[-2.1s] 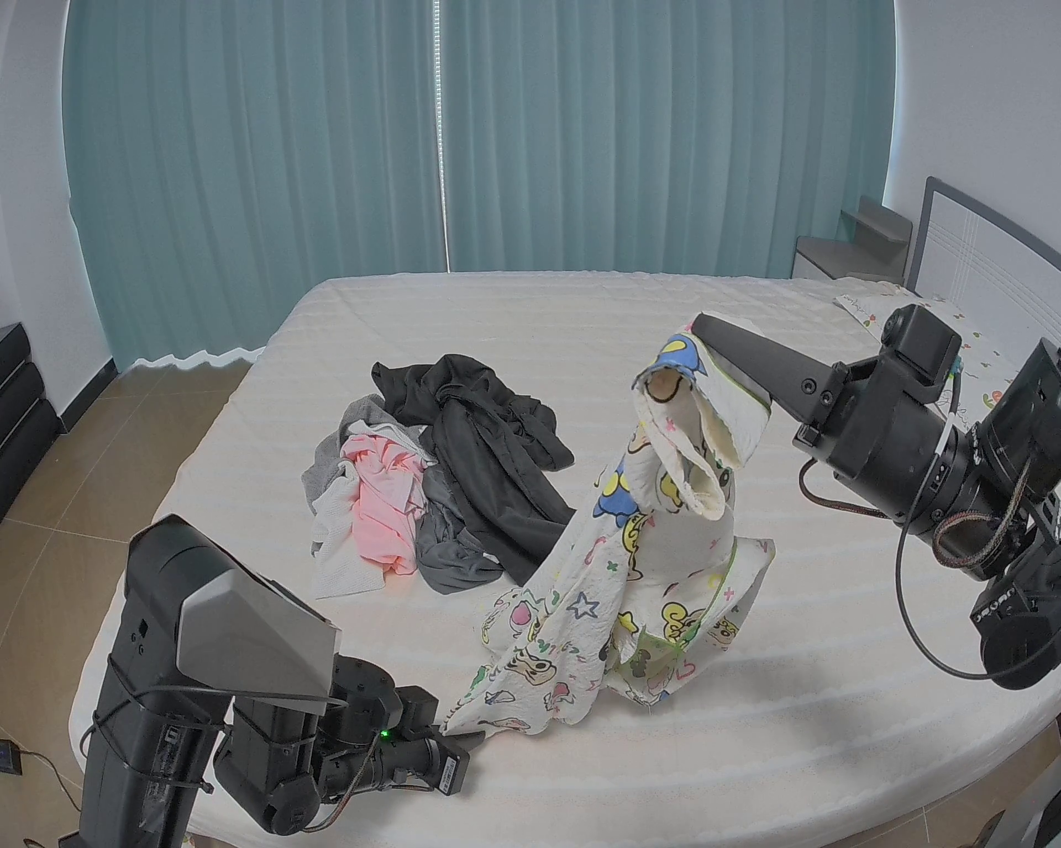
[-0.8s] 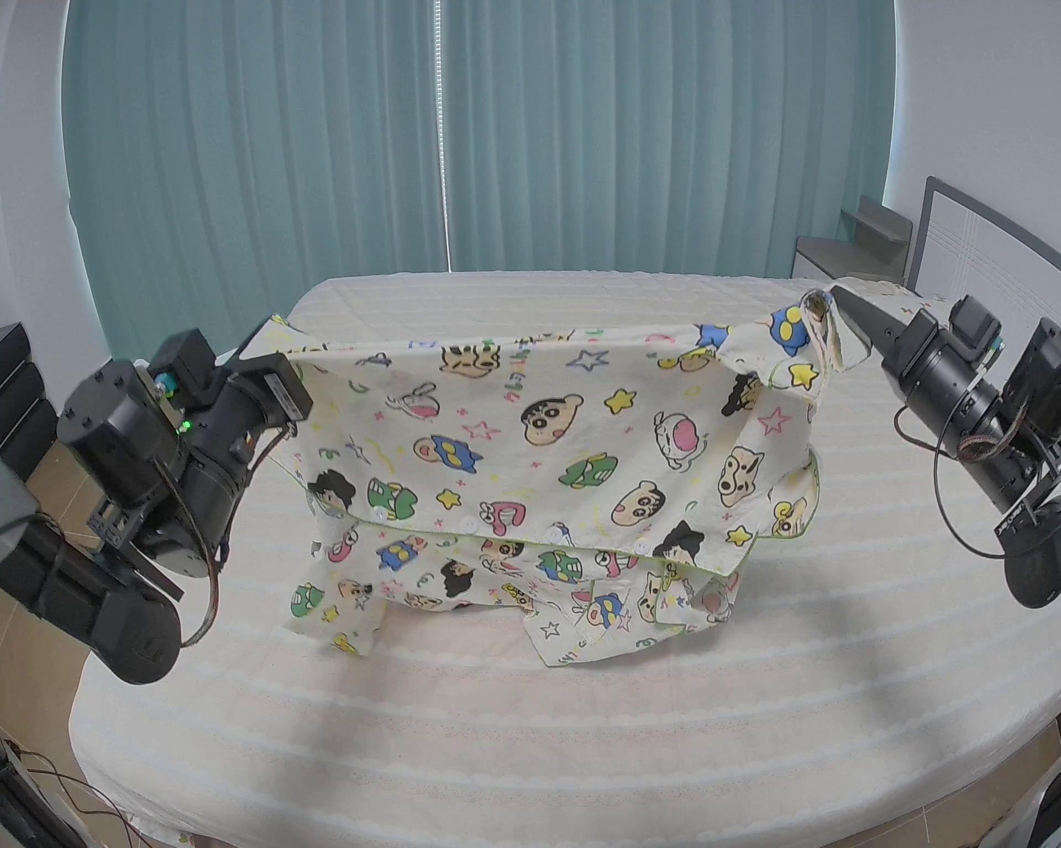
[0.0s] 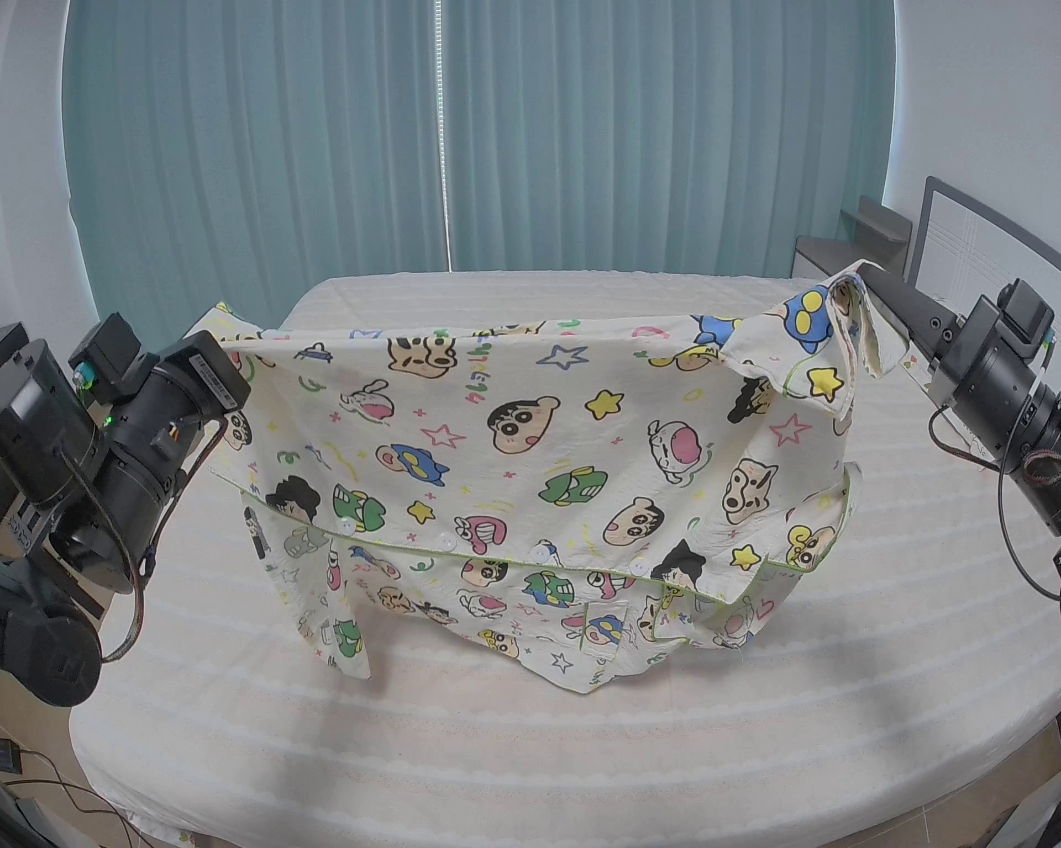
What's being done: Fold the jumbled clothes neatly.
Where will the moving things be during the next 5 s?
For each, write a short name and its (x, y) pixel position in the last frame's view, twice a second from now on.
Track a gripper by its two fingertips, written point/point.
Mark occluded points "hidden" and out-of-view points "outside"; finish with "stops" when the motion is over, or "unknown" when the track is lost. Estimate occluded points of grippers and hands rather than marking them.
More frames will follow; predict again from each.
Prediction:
white cartoon-print pajama shirt: (547, 477) (544, 490) (544, 513) (547, 522) (555, 523) (561, 524) (562, 520) (564, 522) (559, 515) (563, 524) (571, 567)
robot's left gripper: (218, 327)/(222, 325) (217, 359)/(221, 358) (210, 353)/(213, 351) (220, 352)/(223, 350) (227, 349)/(231, 347) (234, 348)/(238, 346) (239, 351)/(243, 349) (239, 354)/(243, 352) (230, 356)/(234, 354) (193, 356)/(196, 354) (135, 373)/(138, 371)
robot's right gripper: (862, 274)/(862, 277) (855, 285)/(855, 287) (868, 278)/(867, 281) (870, 281)/(870, 283) (876, 276)/(876, 278) (882, 276)/(882, 278) (883, 275)/(883, 278) (883, 276)/(883, 279) (889, 281)/(889, 284) (947, 301)/(945, 303) (1008, 290)/(1005, 291)

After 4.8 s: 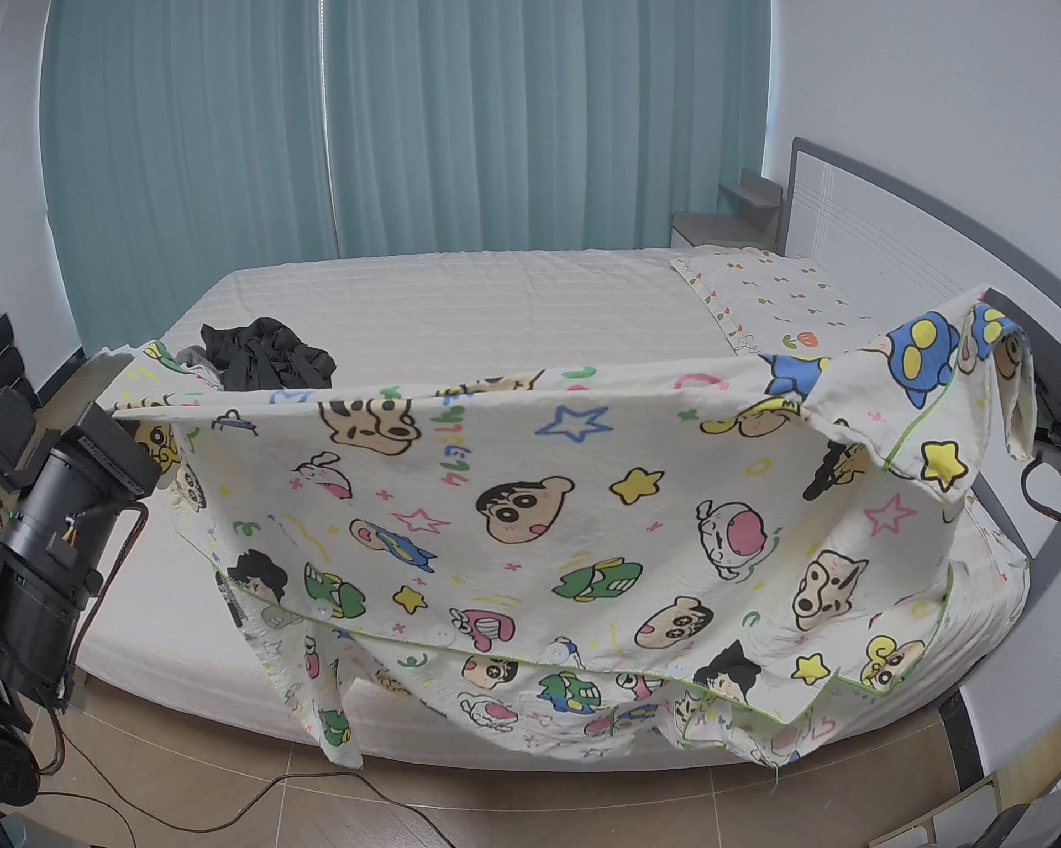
white cartoon-print pajama shirt: (565, 550) (580, 593) (585, 591) (582, 601) (584, 627) (585, 652) (585, 672) (585, 687) stops
robot's left gripper: (147, 358)/(150, 356) (153, 434)/(157, 433) (235, 483)/(239, 482) (296, 440)/(300, 439) (362, 462)/(366, 461) (393, 487)/(396, 487) (387, 517)/(436, 510) (346, 524)/(409, 511) (322, 549)/(386, 530) (343, 652)/(412, 626) (375, 777)/(448, 749)
robot's right gripper: (996, 291)/(993, 292) (979, 317)/(977, 319) (904, 351)/(904, 353) (858, 353)/(859, 354) (820, 388)/(821, 389) (797, 441)/(798, 442) (767, 461)/(783, 474) (768, 459)/(802, 491) (796, 446)/(824, 489) (835, 498)/(858, 541) (873, 519)/(890, 565)

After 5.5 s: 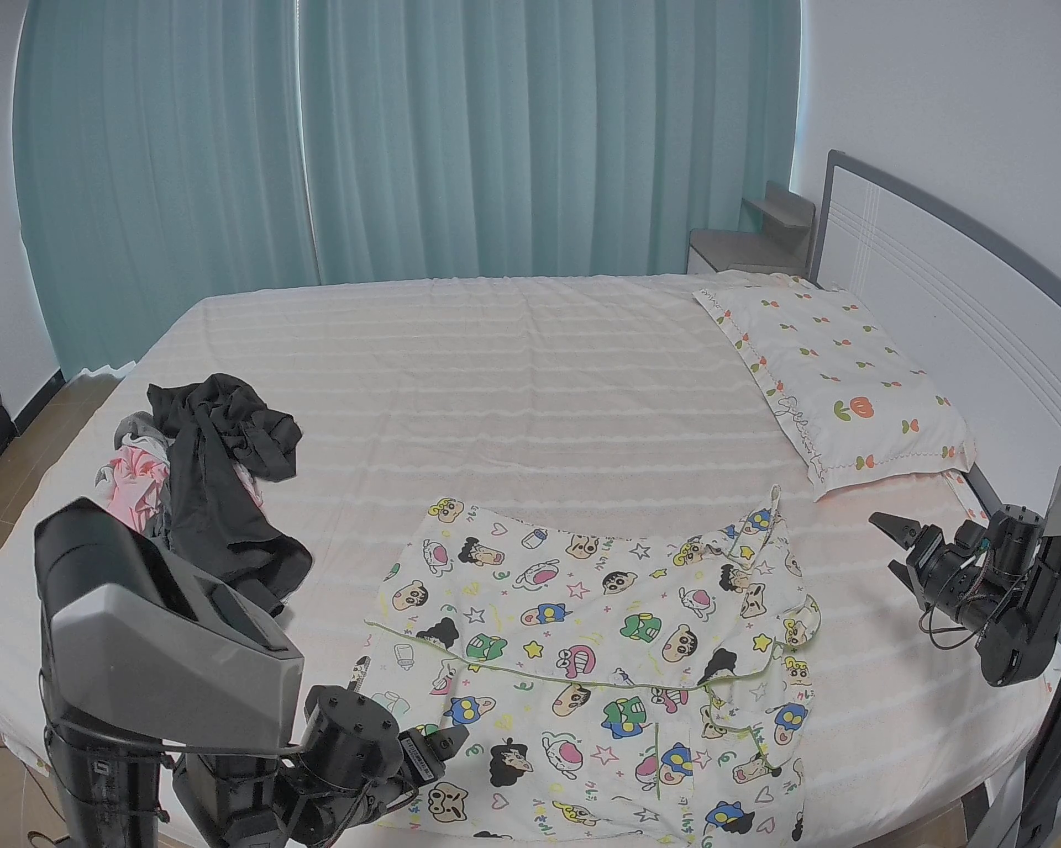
robot's left gripper: (389, 758)/(459, 730) (385, 730)/(391, 727) (350, 686)/(353, 685) (330, 660)/(333, 659) (293, 672)/(358, 647) (277, 687)/(337, 653) stops
robot's right gripper: (874, 518)/(892, 564) (872, 518)/(890, 564) (872, 517)/(890, 563) (869, 519)/(888, 563) (854, 561)/(882, 591) (824, 638)/(871, 639) (809, 640)/(856, 639) (790, 625)/(842, 618) (763, 603)/(817, 593) (738, 589)/(793, 580) (761, 628)/(812, 627)

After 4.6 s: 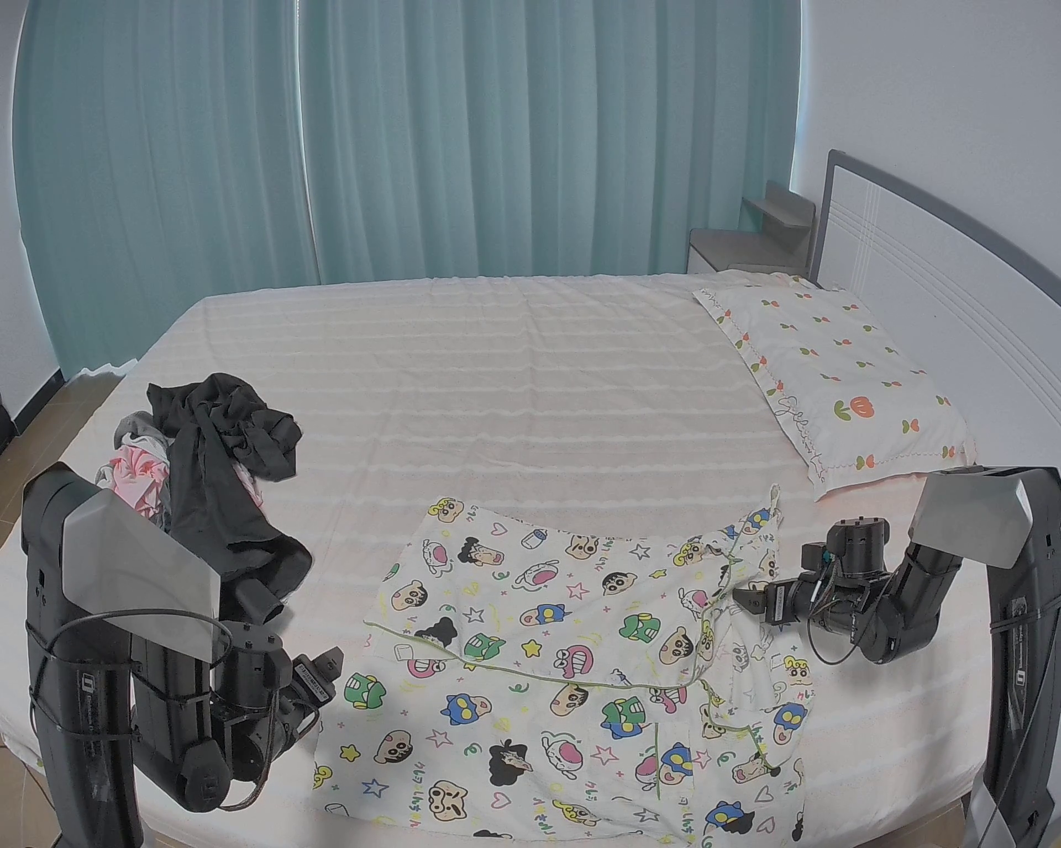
white cartoon-print pajama shirt: (575, 687) (575, 687) (575, 687) (579, 687) (588, 686) (594, 686) stops
robot's left gripper: (277, 691)/(334, 653) (278, 692)/(335, 654) (279, 691)/(336, 654) (280, 690)/(337, 652) (280, 690)/(337, 652) (277, 690)/(334, 653) (277, 691)/(334, 653) (278, 688)/(335, 650) (302, 684)/(354, 639) stops
robot's right gripper: (740, 593)/(795, 586) (763, 637)/(814, 637) (775, 643)/(796, 643) (799, 635)/(801, 635) (852, 614)/(854, 615) (861, 623)/(863, 623) (870, 633)/(872, 634) (857, 596)/(902, 610) (775, 487)/(812, 521) (713, 508)/(753, 541) (714, 531)/(756, 563)

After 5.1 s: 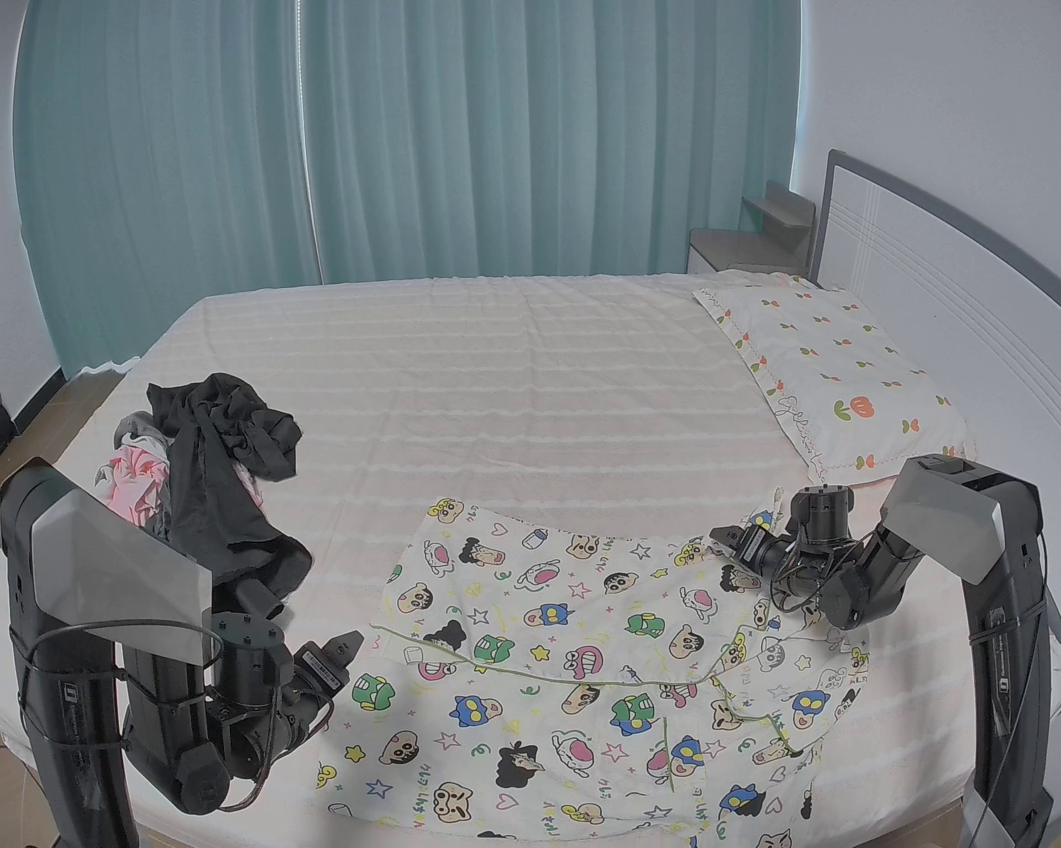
white cartoon-print pajama shirt: (599, 686) (599, 686) (599, 684) (599, 684) (599, 684) (600, 682) (601, 679) (602, 678) (602, 679) (604, 646) (607, 611)
robot's left gripper: (306, 686)/(355, 638) (307, 686)/(356, 638) (306, 690)/(354, 641) (306, 690)/(353, 641) (306, 690)/(354, 641) (306, 690)/(354, 641) (306, 689)/(353, 641) (306, 689)/(354, 641) (308, 687)/(356, 637) (317, 694)/(366, 645) (323, 706)/(373, 657)
robot's right gripper: (716, 535)/(759, 566) (696, 515)/(739, 546) (696, 435)/(732, 470) (743, 461)/(782, 491) (743, 499)/(786, 521) (768, 510)/(769, 511) (786, 484)/(788, 485) (780, 473)/(801, 485) (783, 494)/(826, 520) (816, 553)/(856, 580) (840, 645)/(882, 664)

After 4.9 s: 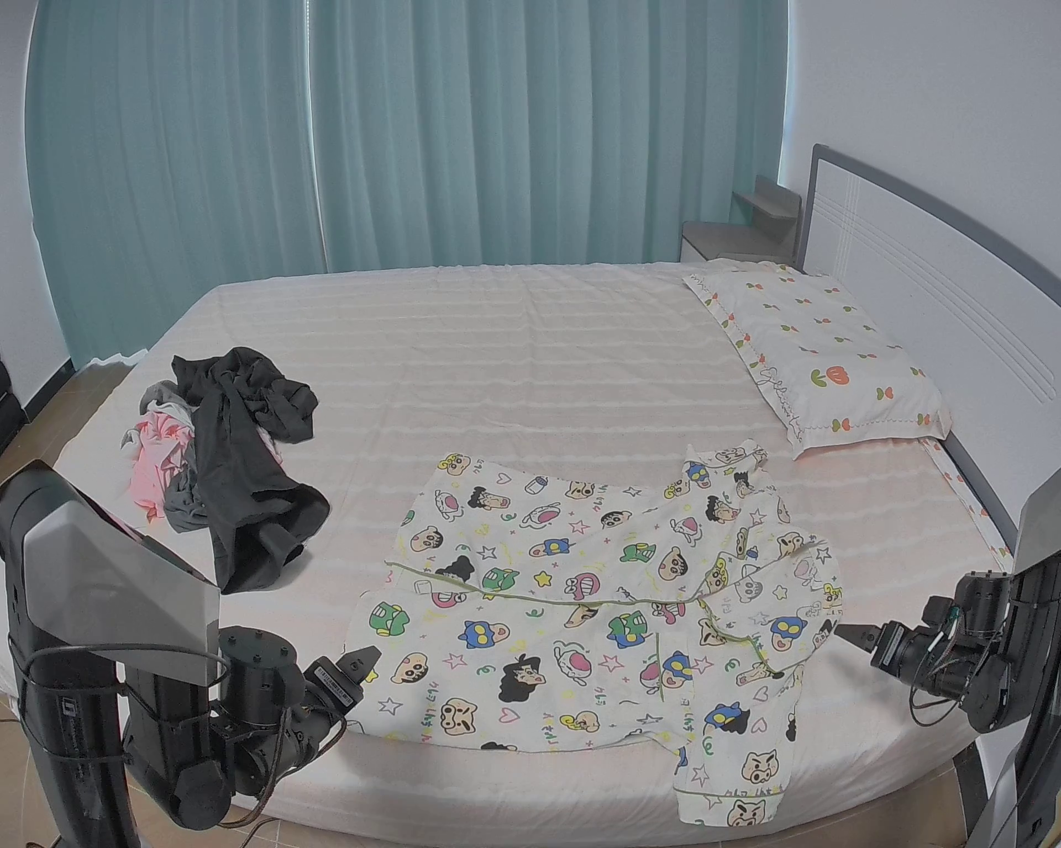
robot's left gripper: (323, 702)/(373, 654) (327, 723)/(378, 677) (318, 722)/(369, 677) (318, 723)/(369, 678) (319, 722)/(370, 676) (319, 721)/(370, 675) (320, 722)/(371, 676) (318, 718)/(379, 686) (322, 705)/(383, 682) (334, 701)/(397, 687) (349, 682)/(391, 672)
robot's right gripper: (840, 635)/(880, 657) (830, 672)/(875, 684) (780, 712)/(828, 711) (755, 743)/(810, 726) (737, 759)/(793, 736) (726, 739)/(781, 720) (757, 729)/(764, 726) (776, 726)/(779, 725) stops

